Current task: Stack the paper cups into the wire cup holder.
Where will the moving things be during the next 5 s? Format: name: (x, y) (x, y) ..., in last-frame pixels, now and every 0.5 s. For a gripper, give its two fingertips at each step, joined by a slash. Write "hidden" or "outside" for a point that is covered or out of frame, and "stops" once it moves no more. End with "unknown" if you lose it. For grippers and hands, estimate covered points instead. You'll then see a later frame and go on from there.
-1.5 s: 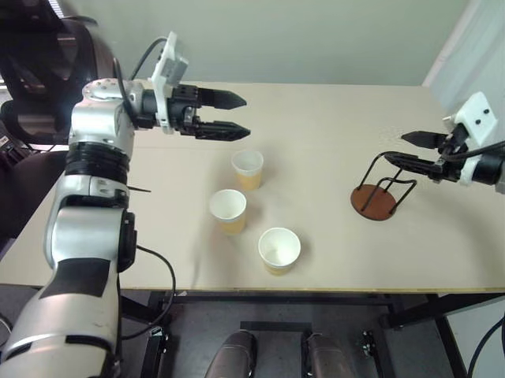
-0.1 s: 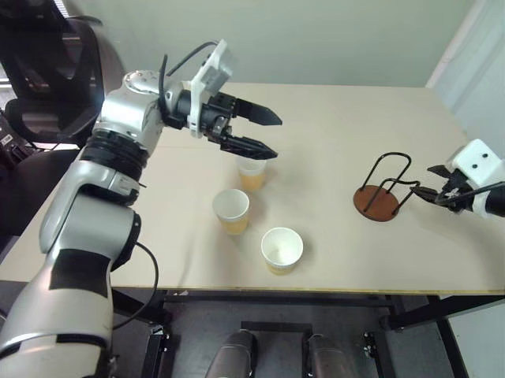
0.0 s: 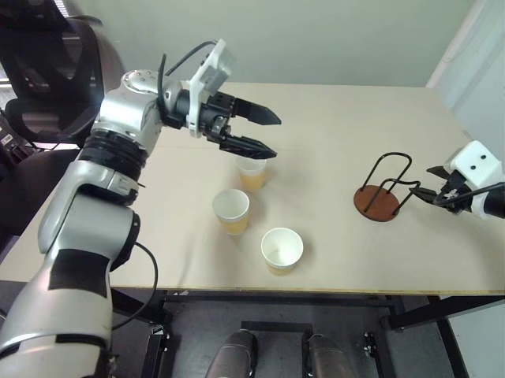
wire cup holder with wooden base: (384, 188) (383, 185) (381, 181) (372, 180) (351, 181) (331, 183) (332, 193) stops
left gripper: (277, 154)/(282, 123) (276, 152)/(280, 119) (274, 149)/(278, 116) (273, 146)/(277, 113) (274, 146)/(278, 113) (275, 146)/(279, 113) (275, 146)/(279, 113) (275, 146)/(279, 113) (275, 146)/(279, 114) (271, 148)/(273, 115) (255, 152)/(257, 116)
right gripper: (409, 189)/(426, 170) (402, 185)/(415, 171) (396, 181)/(403, 172) (383, 176)/(386, 172) (362, 177)/(363, 172) (343, 180)/(343, 175) (346, 195)/(342, 178) (352, 206)/(346, 165) (350, 190)/(347, 150) (343, 198)/(344, 153) (344, 184)/(352, 139)

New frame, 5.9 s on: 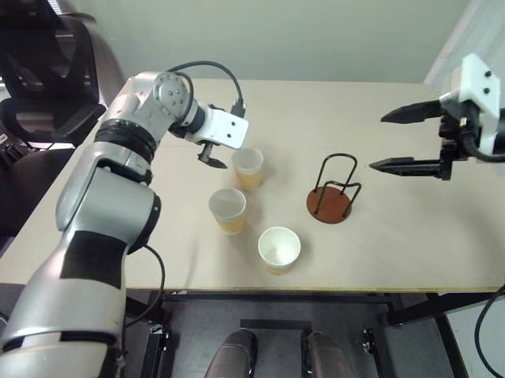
yellow and white paper cup: (248, 169) (248, 169) (248, 169) (247, 168) (243, 166) (254, 146) (298, 130) (336, 130) (341, 141) (348, 152) (345, 167)
yellow and white paper cup: (279, 250) (278, 249) (278, 249) (278, 248) (279, 247) (279, 248) (282, 250) (284, 252) stops
left gripper: (227, 168)/(239, 131) (226, 174)/(244, 138) (225, 179)/(247, 145) (229, 174)/(243, 155) (231, 169)/(236, 163) (241, 151)/(244, 147) (281, 136)/(285, 132) (317, 136)/(321, 132) (321, 145)/(326, 141) (328, 155)/(333, 151) (323, 155)/(340, 138)
right gripper: (368, 165)/(380, 120) (383, 165)/(396, 124) (384, 168)/(398, 127) (382, 170)/(397, 128) (385, 172)/(400, 130) (393, 178)/(406, 138) (401, 182)/(414, 143) (405, 184)/(420, 145) stops

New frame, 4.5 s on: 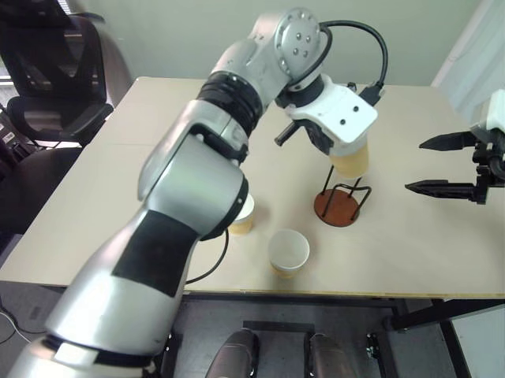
yellow and white paper cup: (348, 152) (345, 167) (342, 183) (340, 189) stops
left gripper: (328, 155)/(333, 151) (323, 155)/(340, 138) (317, 155)/(346, 125) (277, 155)/(307, 122) (223, 166)/(254, 137) (188, 193)/(222, 169) (190, 216)/(229, 196) (191, 222)/(229, 203) (193, 226)/(232, 209) (202, 226)/(232, 214) (212, 219)/(228, 213)
right gripper: (405, 186)/(419, 146) (403, 187)/(418, 147) (402, 188)/(417, 148) (396, 192)/(410, 152) (394, 192)/(406, 152) (393, 190)/(405, 151) (392, 191)/(403, 152) (374, 203)/(378, 161) (368, 209)/(365, 164) (367, 205)/(365, 158) (369, 196)/(368, 148)

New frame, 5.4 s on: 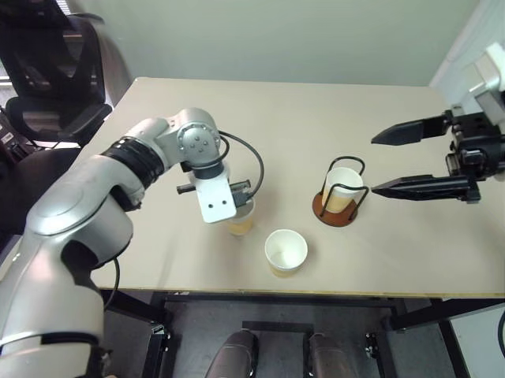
yellow and white paper cup: (238, 213) (261, 181) (298, 154) (329, 150) (350, 154) (356, 159) (359, 160) (357, 165) (355, 167) (350, 180) (348, 185)
left gripper: (220, 213)/(225, 212) (243, 183)/(248, 181) (280, 159)/(284, 156) (312, 159)/(317, 155) (333, 163)/(338, 159) (339, 169)/(343, 166) (341, 171)/(346, 167) (340, 174)/(345, 170) (339, 176)/(344, 172) (334, 179)/(350, 166) (328, 182)/(359, 155)
right gripper: (371, 190)/(371, 141) (397, 191)/(398, 145) (416, 183)/(419, 138) (438, 166)/(444, 120) (452, 157)/(460, 111) (451, 160)/(459, 115) (449, 162)/(457, 117) (449, 163)/(456, 119) (448, 164)/(456, 120) (446, 165)/(454, 120) (444, 166)/(453, 121)

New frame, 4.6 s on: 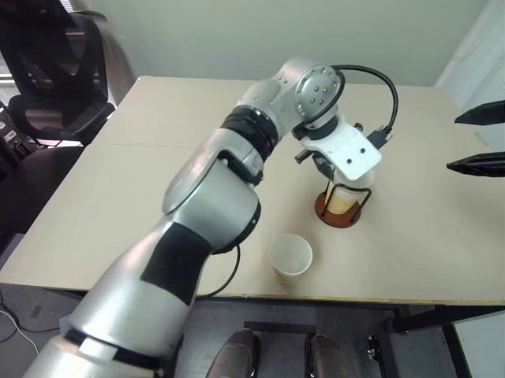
wire cup holder with wooden base: (343, 194) (342, 194) (343, 194) (338, 197) (334, 198) (332, 199) (329, 200) stops
yellow and white paper cup: (346, 191) (344, 191) (346, 191) (341, 194) (336, 195) (334, 197) (332, 198) (330, 198) (329, 198) hidden hidden
yellow and white paper cup: (349, 184) (347, 185) (349, 185) (343, 188) (338, 191) (335, 192) (333, 193) (332, 194) (331, 194) (330, 189) (330, 190)
yellow and white paper cup: (290, 258) (290, 258) (290, 258) (288, 257) (286, 255) (285, 258) (283, 258) (281, 258) (280, 259) (278, 257) (276, 261)
left gripper: (332, 180)/(352, 165) (327, 183)/(361, 153) (295, 168)/(324, 134) (290, 173)/(321, 141) (277, 174)/(305, 139) (244, 177)/(258, 143) (215, 199)/(226, 166) (211, 220)/(223, 188) (218, 233)/(233, 199) (225, 235)/(240, 200) (226, 235)/(241, 201)
right gripper: (446, 165)/(454, 120) (443, 166)/(453, 121) (438, 163)/(447, 117) (436, 169)/(444, 124) (436, 171)/(444, 125) (409, 196)/(414, 151) (365, 207)/(371, 164) (319, 209)/(327, 170) (304, 226)/(310, 187) (296, 243)/(299, 201) (288, 245)/(287, 203)

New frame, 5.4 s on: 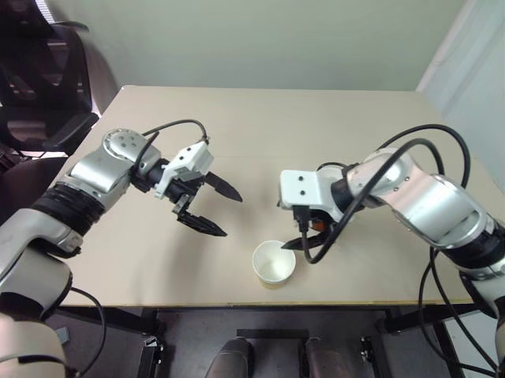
yellow and white paper cup: (274, 265) (276, 264) (280, 263) (283, 262) (289, 269) (284, 270) (285, 270) (284, 270) (284, 270) (289, 271) (294, 271)
right gripper: (281, 247)/(278, 205) (278, 253)/(275, 217) (281, 253)/(277, 231) (288, 243)/(284, 240) (291, 250)/(287, 248) (287, 262)/(281, 239) (283, 259)/(275, 244) (280, 251)/(274, 248) (282, 251)/(277, 247) (285, 253)/(281, 250) (289, 256)/(285, 252)

